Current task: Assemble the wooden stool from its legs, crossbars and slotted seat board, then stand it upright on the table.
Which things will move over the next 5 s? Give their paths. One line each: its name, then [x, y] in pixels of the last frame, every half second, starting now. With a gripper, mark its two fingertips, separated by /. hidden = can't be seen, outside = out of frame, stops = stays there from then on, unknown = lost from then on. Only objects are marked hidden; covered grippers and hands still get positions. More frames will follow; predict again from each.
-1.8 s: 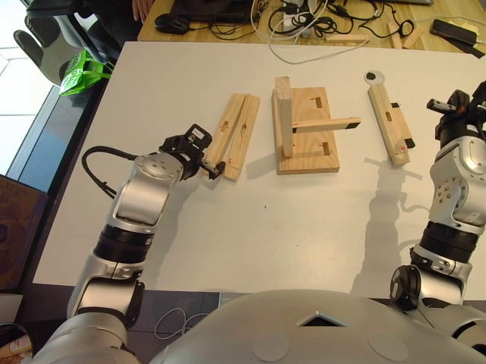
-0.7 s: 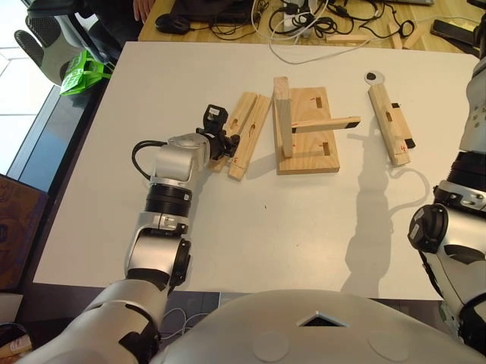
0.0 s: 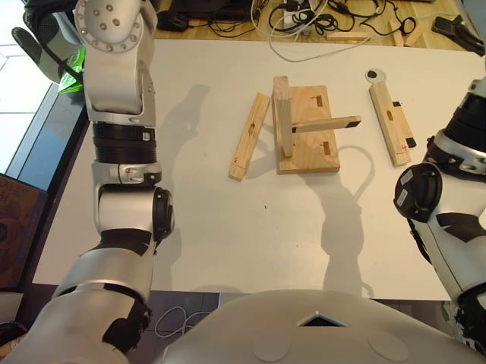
wooden leg marked 2: hidden hidden hidden hidden hidden [419, 84] [399, 109] [392, 110] [384, 105] [374, 105] [366, 104]
slotted wooden seat board: [306, 130] [306, 130] [306, 130] [306, 130] [306, 130] [306, 130] [306, 130] [305, 131] [302, 132] [298, 134] [294, 136]
wooden leg marked 1: [284, 116] [284, 116] [284, 116] [284, 116] [284, 116] [284, 116] [284, 116] [286, 117] [285, 120] [281, 127] [278, 132]
left gripper: outside outside [254, 0]/[270, 0] [247, 0]/[272, 0] outside [120, 0]/[184, 0] [130, 0]/[188, 0] [133, 0]/[192, 0] [137, 0]/[196, 0] [140, 0]/[198, 0] [143, 0]/[201, 0]
right gripper: outside outside outside outside outside [458, 40]/[476, 45] [426, 73]/[443, 78] [411, 74]/[427, 78] [394, 70]/[411, 74] [379, 72]/[396, 74] [366, 72]/[384, 71]

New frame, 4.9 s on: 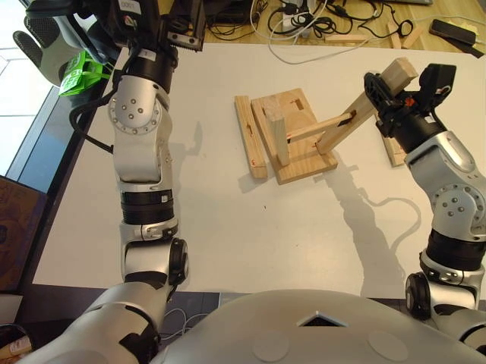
wooden leg marked 2: [367, 105] [363, 102] [359, 100] [362, 102] [355, 99] [364, 97] [361, 104] stops
wooden leg marked 1: [278, 133] [277, 131] [276, 129] [277, 130] [299, 140] [295, 140] [279, 134] stops
left gripper: [143, 0]/[200, 0] [144, 0]/[202, 0] [144, 0]/[203, 0] [146, 0]/[204, 0] [146, 0]/[204, 0] [146, 0]/[205, 0] [131, 0]/[185, 0] [88, 43]/[131, 30] [94, 44]/[134, 31] [99, 44]/[138, 32] [104, 43]/[143, 31]
right gripper: [368, 74]/[384, 74] [360, 64]/[385, 60] [352, 55]/[386, 45] [313, 55]/[332, 45] [331, 30]/[348, 30] [395, 9]/[406, 5] outside [271, 119]/[275, 115] [267, 134]/[270, 130] [263, 149]/[266, 145] [255, 148]/[258, 144]

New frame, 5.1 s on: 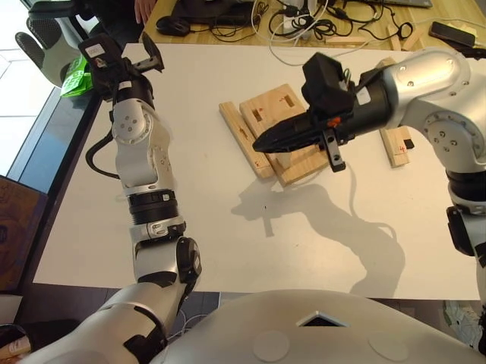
wooden leg marked 2: [358, 103] [344, 91] [346, 82] [346, 79] [344, 76] [330, 61] [315, 45] [356, 61] [336, 58] [305, 70] [303, 70]
wooden leg marked 3: [246, 140] [238, 145] [232, 148] [229, 149] [229, 150] [228, 153] [227, 155] [230, 169] stops
slotted wooden seat board: [286, 135] [276, 135] [276, 138] [276, 139] [276, 137] [273, 129] [271, 121] [328, 151] [335, 157] [327, 158] [327, 158]
wooden leg marked 1: [280, 138] [279, 136] [300, 140] [309, 141] [311, 137] [320, 118] [329, 99] [418, 108] [416, 84] [387, 74] [385, 74]
black-tipped wooden crossbar: [317, 128] [311, 123] [321, 115] [326, 112] [325, 109] [323, 94] [321, 80] [378, 92] [371, 85] [344, 84] [343, 84]
left gripper: [105, 43]/[144, 31] [204, 44]/[257, 50] [258, 54]/[313, 63] outside [86, 0]/[133, 0] [90, 0]/[135, 0] [95, 0]/[137, 0] [93, 0]/[135, 0] [101, 0]/[143, 0] stops
right gripper: [253, 147]/[256, 143] [364, 0]/[372, 0] [356, 0]/[364, 0] [284, 41]/[291, 35] [254, 151]/[260, 147] [261, 101]/[276, 94] [268, 50]/[292, 42] [415, 36]/[448, 32] [346, 45]/[350, 35] [351, 0]/[361, 0] [383, 64]/[403, 65]

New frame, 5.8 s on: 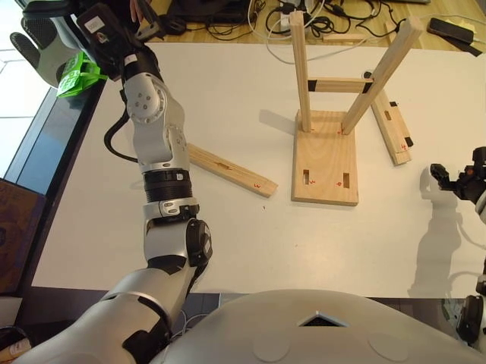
black-tipped wooden crossbar: [401, 124] [401, 124] [400, 124] [399, 124] [418, 111] hidden hidden hidden hidden hidden hidden
left gripper: [96, 8]/[137, 0] [97, 7]/[140, 0] [100, 5]/[143, 0] [101, 1]/[144, 0] [100, 0]/[143, 0] outside outside outside [279, 0]/[290, 0] [264, 0]/[275, 0] [248, 0]/[260, 0]
right gripper: [434, 167]/[471, 168] [407, 155]/[438, 153] [400, 146]/[423, 142] [397, 138]/[406, 134] [415, 127]/[421, 122] outside outside outside [324, 9]/[347, 2] [327, 28]/[350, 7] [329, 48]/[353, 13]

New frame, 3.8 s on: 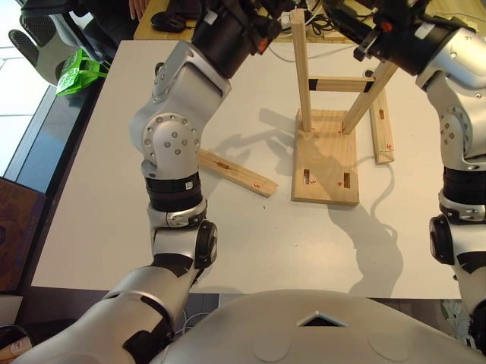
black-tipped wooden crossbar: hidden hidden hidden hidden [241, 42] [178, 127] [183, 150] [200, 132] [217, 114] [227, 121] [235, 135]
left gripper: [286, 0]/[296, 0] [270, 0]/[281, 0] [255, 0]/[266, 0] [239, 0]/[251, 0] [227, 9]/[237, 6] [173, 110]/[183, 113] [175, 134]/[185, 136] [195, 115]/[205, 119] [215, 95]/[225, 101] [226, 103]/[236, 110] [236, 119]/[245, 126]
right gripper: [323, 2]/[345, 0] [326, 21]/[349, 5] [328, 40]/[352, 11] [331, 59]/[355, 16] [381, 175]/[384, 167] [361, 194]/[365, 192] [355, 171]/[359, 168] [350, 169]/[354, 167] [344, 167]/[348, 165] [341, 166]/[344, 164] [337, 165]/[341, 163]

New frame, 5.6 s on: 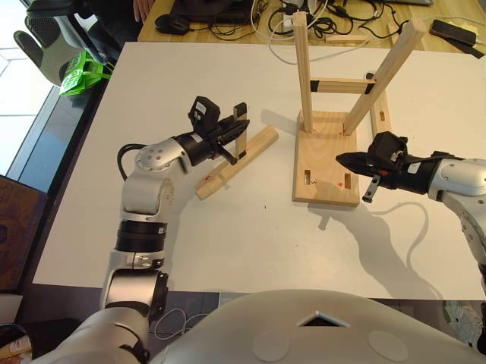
wooden leg marked 3: [237, 162] [254, 138] [259, 129] [259, 129] [259, 131] [259, 131] [259, 130] [259, 129] [267, 130] stops
black-tipped wooden crossbar: [241, 131] [255, 107] [259, 98] [258, 97] [264, 101] [267, 102] [270, 103] [273, 103] [295, 128] [299, 133] [299, 133]
left gripper: [242, 115]/[250, 121] [254, 91]/[263, 95] [253, 86]/[266, 89] [246, 78]/[267, 83] [255, 54]/[279, 60] [256, 58]/[279, 65] [255, 70]/[277, 76] [254, 81]/[274, 88] [258, 74]/[280, 80] [266, 88]/[287, 94] [272, 102]/[292, 109]
right gripper: [336, 158]/[339, 156] [339, 142]/[343, 140] [342, 135]/[346, 133] [342, 134]/[346, 132] [340, 134]/[344, 131] [340, 133]/[344, 131] [340, 133]/[344, 131] [339, 133]/[343, 130] [339, 130]/[343, 127] [341, 128]/[345, 125] [344, 127]/[348, 124]

